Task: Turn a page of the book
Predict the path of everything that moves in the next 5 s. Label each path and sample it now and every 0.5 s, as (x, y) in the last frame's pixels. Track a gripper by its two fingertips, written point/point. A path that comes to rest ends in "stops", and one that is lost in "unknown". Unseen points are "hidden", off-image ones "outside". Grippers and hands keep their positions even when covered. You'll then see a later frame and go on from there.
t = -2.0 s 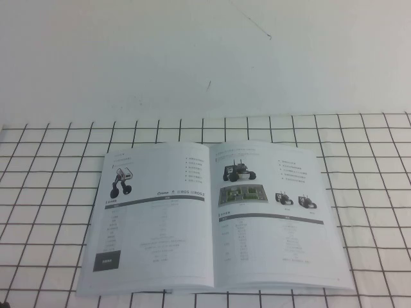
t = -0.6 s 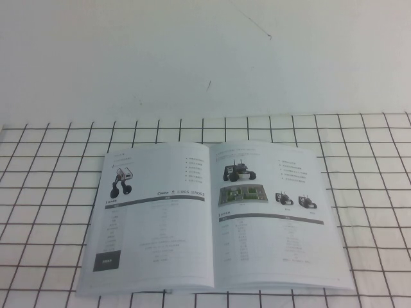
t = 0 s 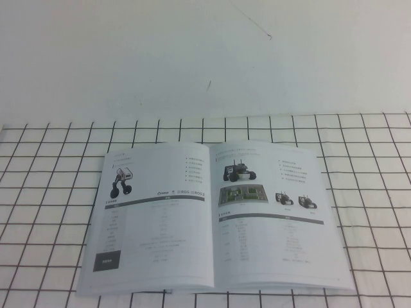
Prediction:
printed book page: (276, 215) (276, 215) (276, 215) (276, 215) (276, 215) (276, 215) (276, 215) (271, 210) (260, 198) (249, 187) (226, 182)
robot's left gripper: outside outside outside (35, 193)/(35, 193) (120, 204)/(120, 204) (153, 226)/(153, 226) (153, 248)/(153, 248) (153, 248)/(153, 248) (153, 249)/(153, 249) (152, 249)/(152, 249) (152, 239)/(152, 239)
robot's right gripper: outside outside outside outside outside (369, 195)/(372, 195) (325, 221)/(343, 218) (321, 232)/(339, 230) (310, 230)/(327, 230) (278, 202)/(289, 202) (254, 191)/(259, 189)

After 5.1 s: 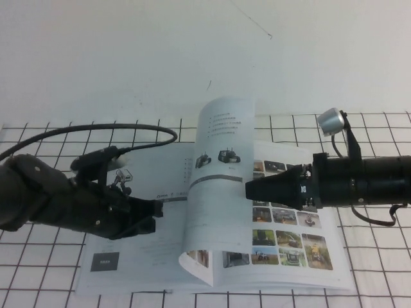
printed book page: (221, 181) (222, 178) (180, 199) (150, 214) (150, 218) stops
robot's left gripper: (152, 226)/(152, 226) (143, 156)/(143, 156) (139, 114)/(139, 114) (151, 175)/(151, 175) (156, 242)/(156, 242) (145, 177)/(145, 177) (33, 156)/(33, 156) outside (8, 244)/(8, 244) (32, 273)/(32, 273) outside
robot's right gripper: (248, 190)/(253, 188) (212, 184)/(217, 179) (165, 254)/(172, 241) (162, 275)/(168, 260) (195, 252)/(195, 249) (249, 153)/(249, 153) outside outside outside outside outside

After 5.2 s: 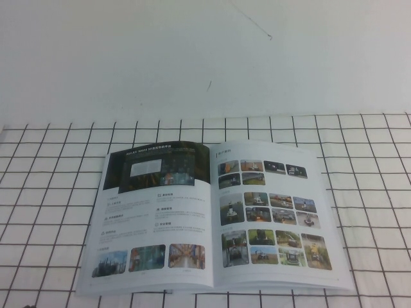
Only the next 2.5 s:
robot's left gripper: outside (1, 293)/(2, 293) outside stops

